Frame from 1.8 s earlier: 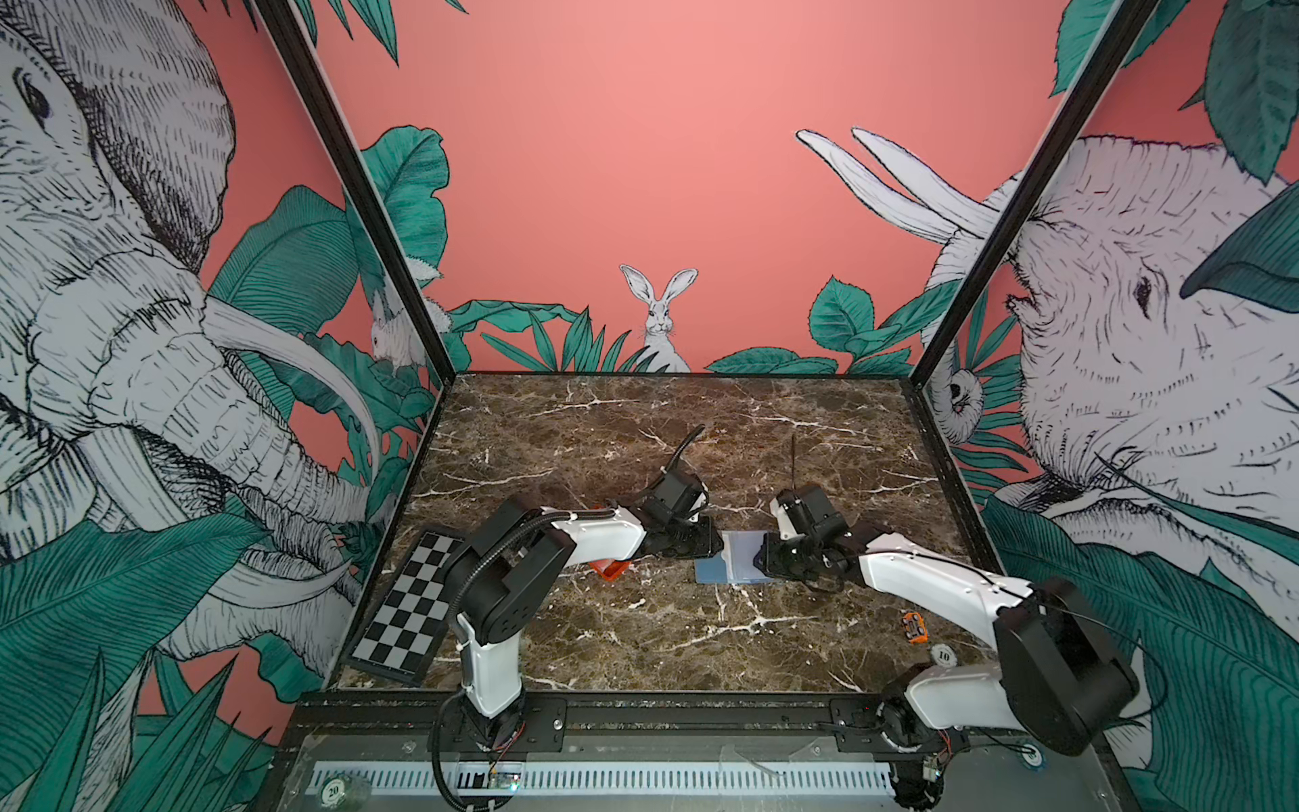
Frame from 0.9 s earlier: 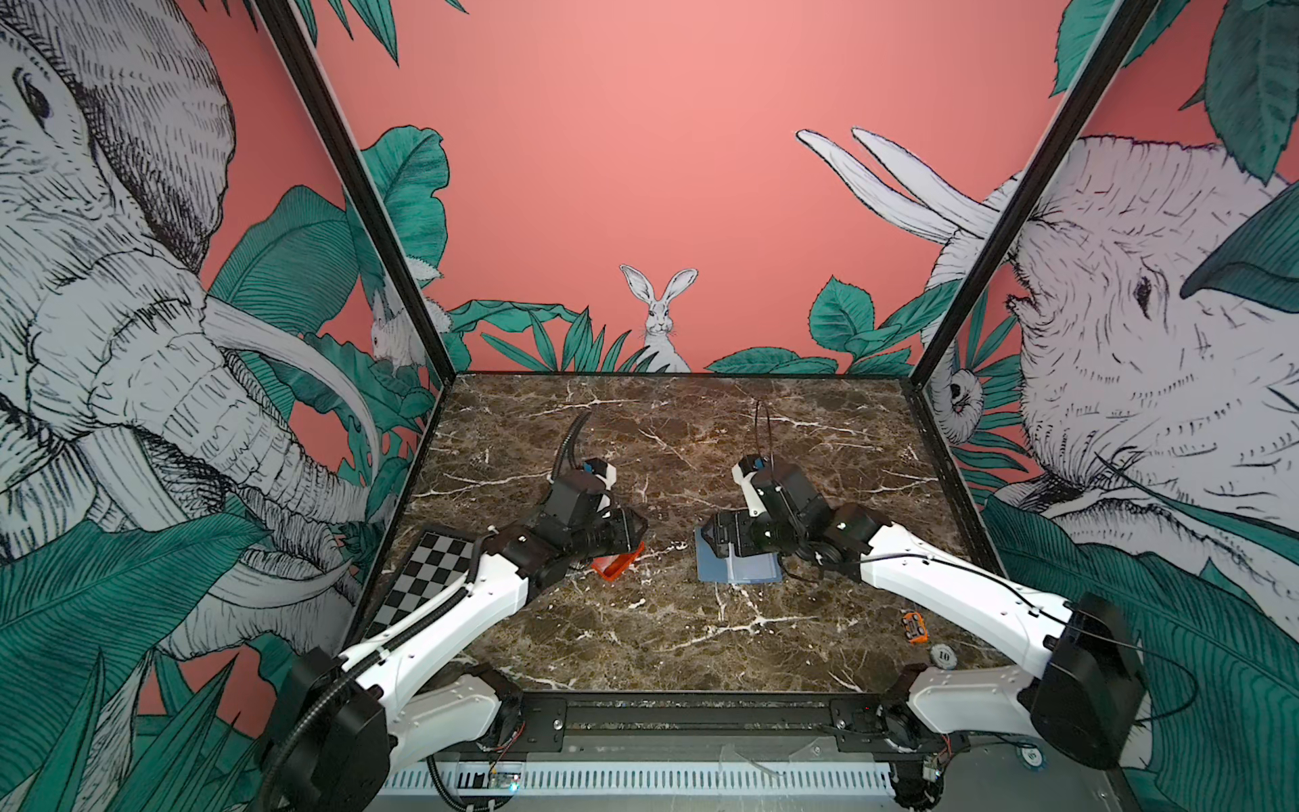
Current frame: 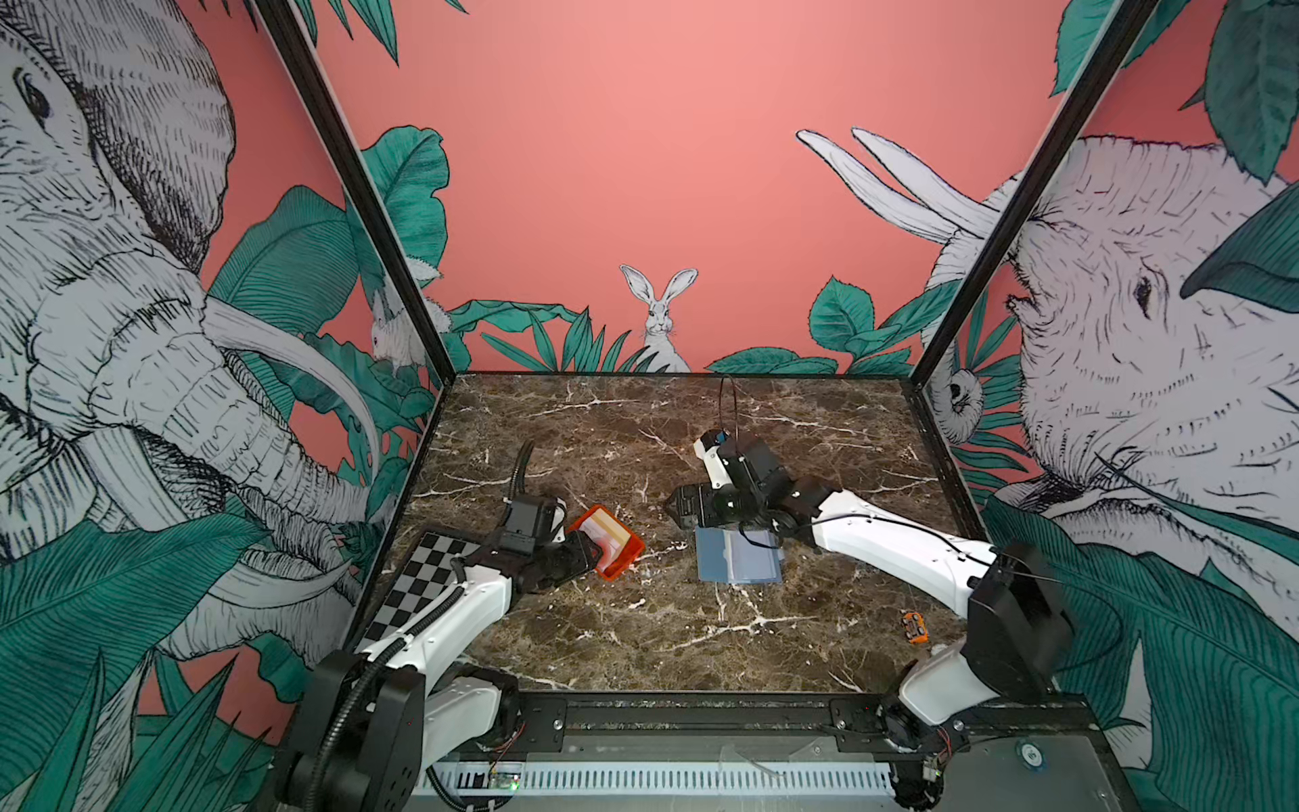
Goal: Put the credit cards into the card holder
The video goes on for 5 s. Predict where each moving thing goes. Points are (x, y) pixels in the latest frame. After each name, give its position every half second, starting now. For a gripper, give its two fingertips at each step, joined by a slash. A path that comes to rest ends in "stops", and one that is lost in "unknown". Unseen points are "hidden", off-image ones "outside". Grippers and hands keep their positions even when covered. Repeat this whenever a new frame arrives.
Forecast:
red and white credit card: (603, 538) (607, 532) (612, 526) (614, 526) (615, 527) (615, 528) (615, 528) (620, 527) (630, 526) stops
red card tray: (607, 542) (611, 535) (616, 528) (618, 528) (620, 528) (621, 528) (621, 528) (625, 527) (632, 526) stops
left gripper: (599, 558)/(595, 544) (601, 549)/(598, 537) (604, 539)/(602, 529) (606, 538)/(604, 528) (606, 531)/(605, 521) (605, 523)/(606, 512) (606, 523)/(608, 511) (611, 523)/(613, 511) (618, 522)/(620, 510) (625, 522)/(625, 510) (628, 523)/(628, 511)
right gripper: (668, 514)/(666, 499) (651, 515)/(648, 501) (636, 516)/(632, 501) (627, 521)/(623, 508) (622, 524)/(618, 512) (622, 524)/(618, 513) (623, 524)/(619, 514) (624, 526)/(620, 515) (626, 530)/(622, 518) (633, 534)/(627, 522) (638, 537)/(632, 523)

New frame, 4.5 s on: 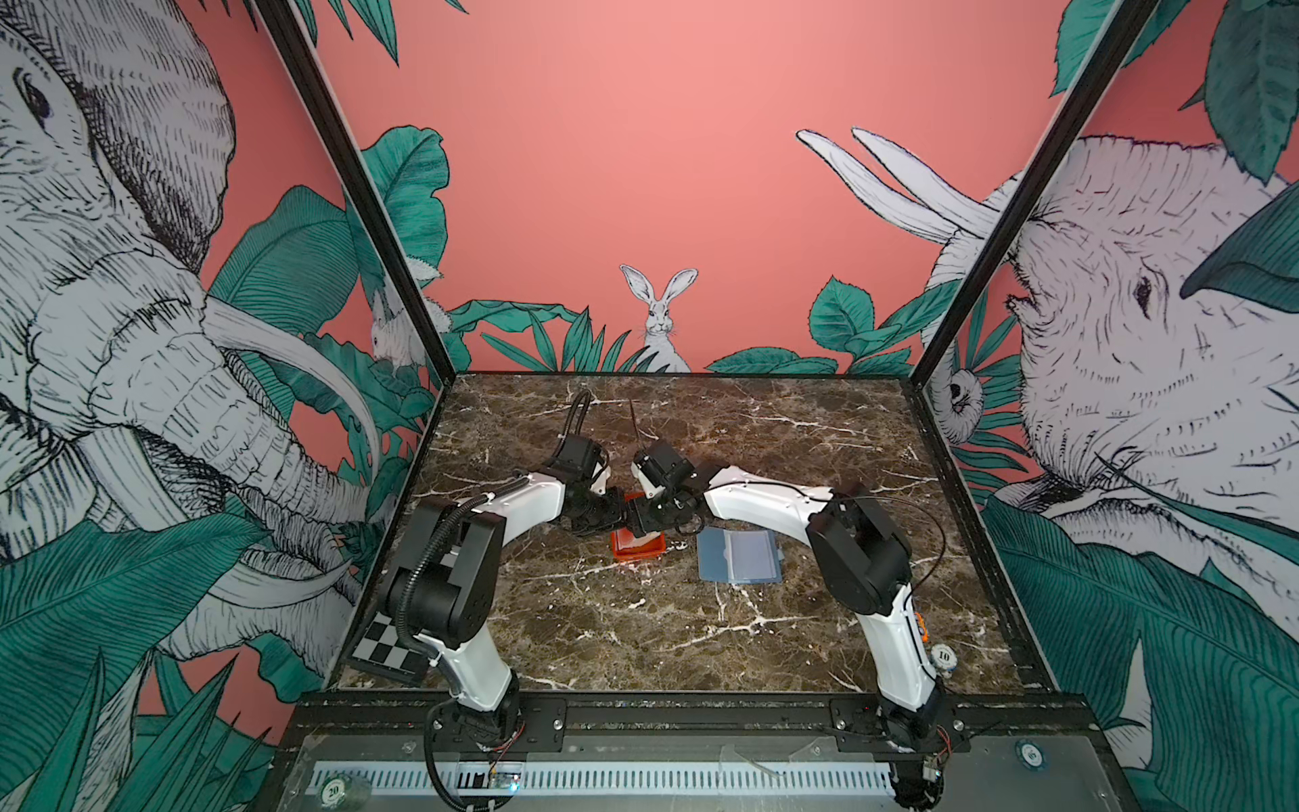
red and white credit card: (633, 526) (636, 526) (637, 526) (640, 524) (643, 521) (643, 518) (643, 518) (643, 518) (643, 518) (643, 516) (665, 504)
right gripper: (633, 534)/(627, 522) (638, 537)/(632, 523) (639, 538)/(633, 524) (648, 534)/(643, 518) (650, 533)/(646, 520) (648, 535)/(644, 526) (646, 536)/(643, 529) (645, 538)/(643, 531) (645, 541)/(643, 535) (645, 544)/(643, 538) (670, 531)/(668, 525)

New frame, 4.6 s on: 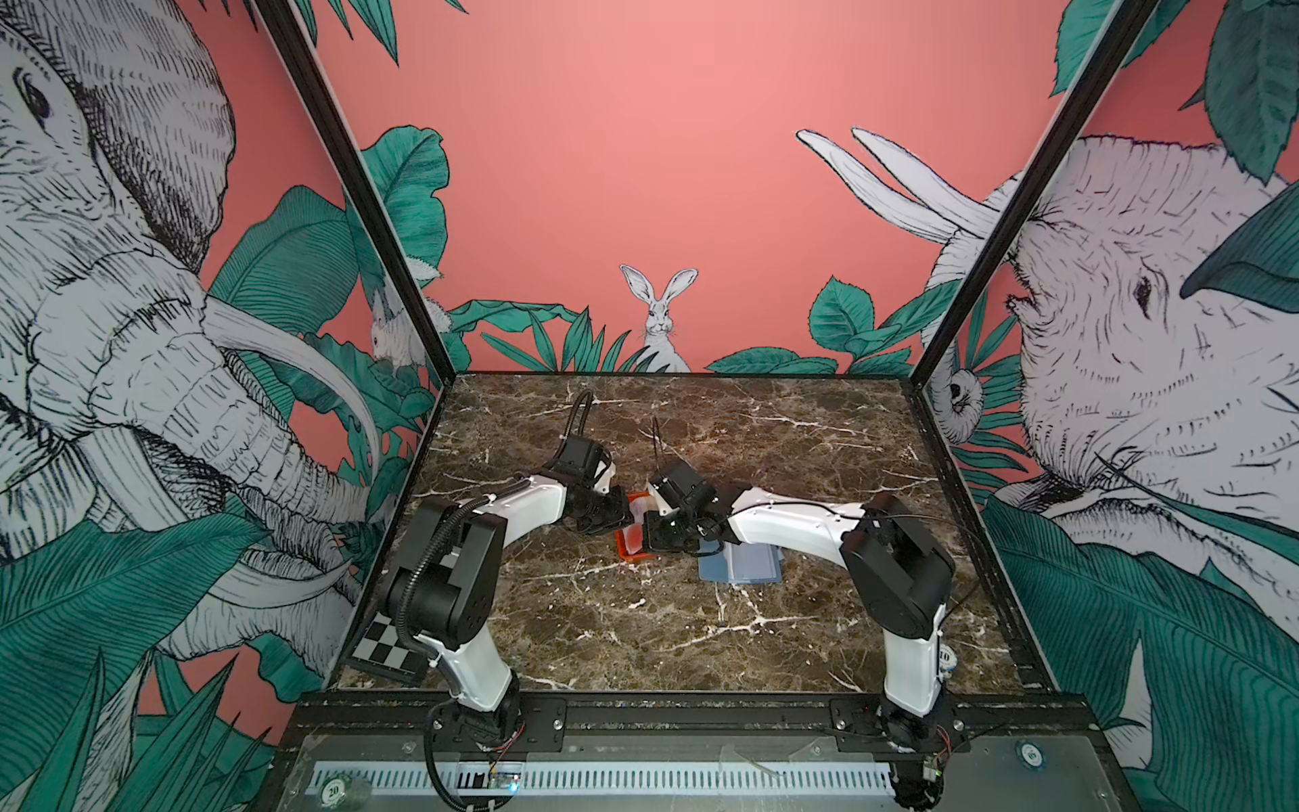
red and white credit card: (643, 516) (670, 501) (697, 487) (725, 473) (729, 466) (729, 464) (729, 468) (725, 472) (717, 499) (735, 550) (727, 542)
left gripper: (633, 524)/(631, 512) (648, 511)/(647, 500) (663, 498)/(664, 487) (680, 485)/(682, 475) (700, 479)/(702, 469) (717, 472)/(718, 465) (721, 473)/(721, 468) (719, 476)/(719, 472) (710, 501)/(710, 497) (729, 552)/(729, 548) (723, 544)/(723, 540)
right gripper: (645, 544)/(643, 538) (676, 528)/(675, 522) (706, 511)/(706, 507) (737, 497)/(737, 493) (743, 492)/(743, 487) (743, 489)/(743, 485) (741, 496)/(744, 487) (744, 505)/(747, 494) (757, 542)/(757, 534) (775, 572)/(775, 564) (777, 574)/(777, 566)

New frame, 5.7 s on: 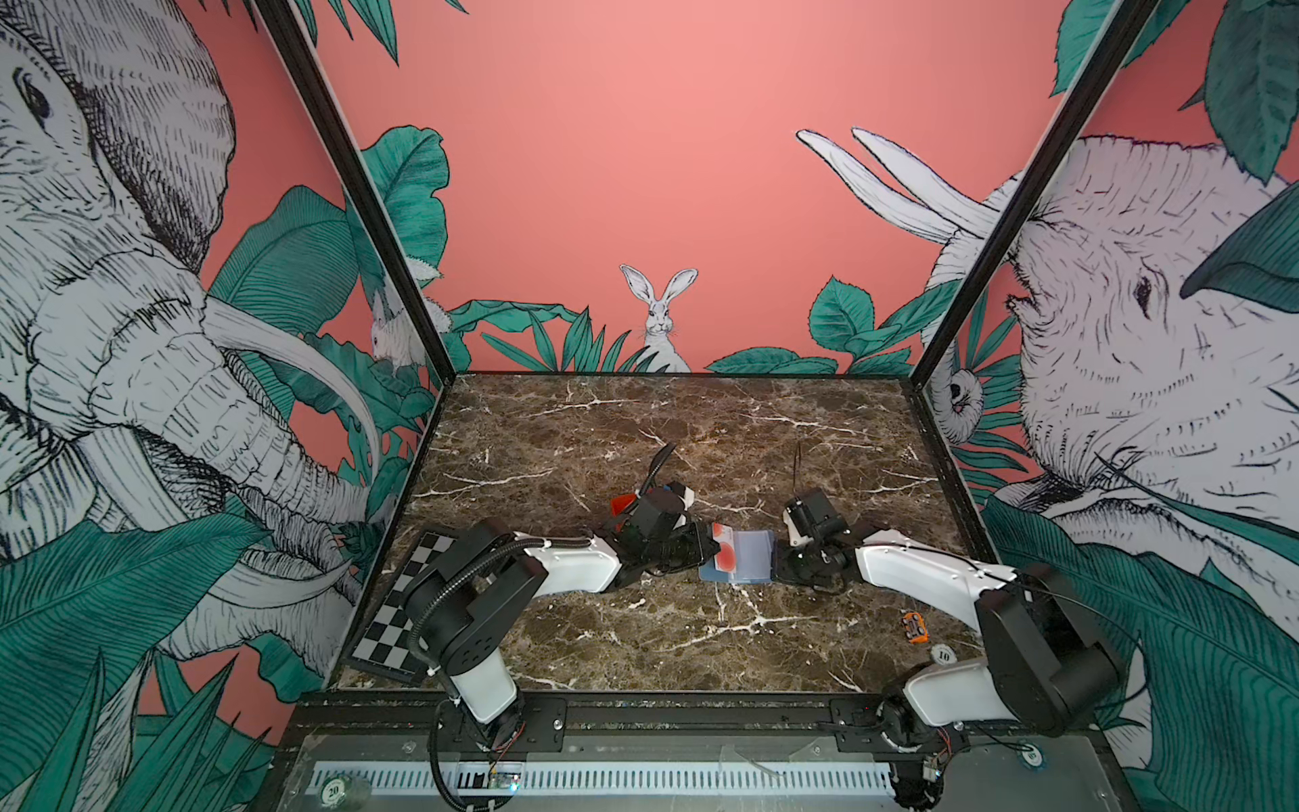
red and white credit card: (723, 548) (725, 550) (727, 551) (731, 552) (733, 553) (733, 554) (733, 554) (734, 555) (740, 556) stops

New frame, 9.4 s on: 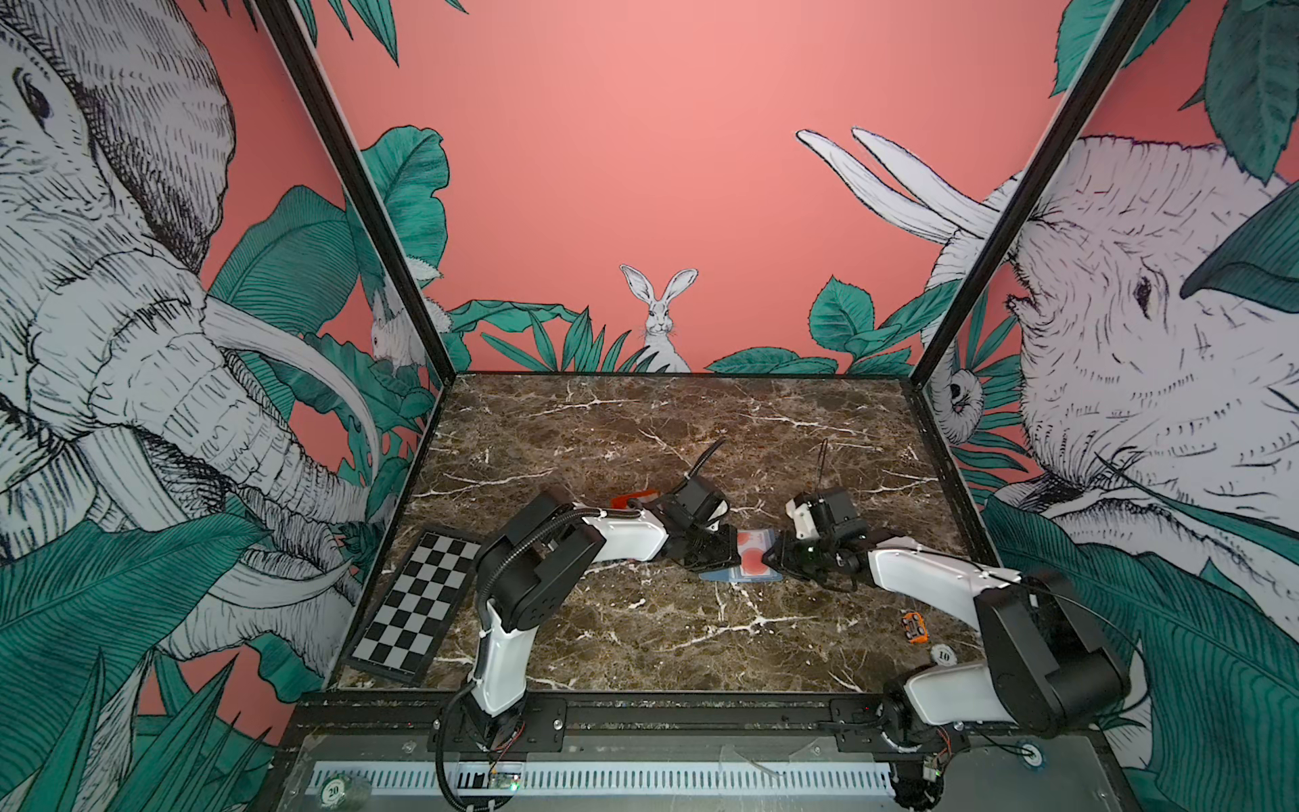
red and white credit card: (753, 554) (753, 553) (753, 552) hidden hidden hidden (725, 556) stops
left gripper: (739, 562)/(737, 554) (739, 562)/(737, 554) (739, 562)/(737, 554) (729, 551)/(727, 543) (718, 541)/(718, 533) (708, 530)/(708, 522) (692, 530)/(692, 518) (643, 528)/(645, 514) (633, 529)/(635, 515) stops
right gripper: (763, 562)/(763, 554) (762, 562)/(762, 555) (761, 562)/(761, 556) (748, 558)/(748, 551) (735, 554)/(735, 547) (723, 550)/(723, 542) (717, 544)/(717, 536) (702, 530)/(700, 520) (671, 528)/(669, 514) (649, 520)/(645, 507) (641, 521)/(637, 509)

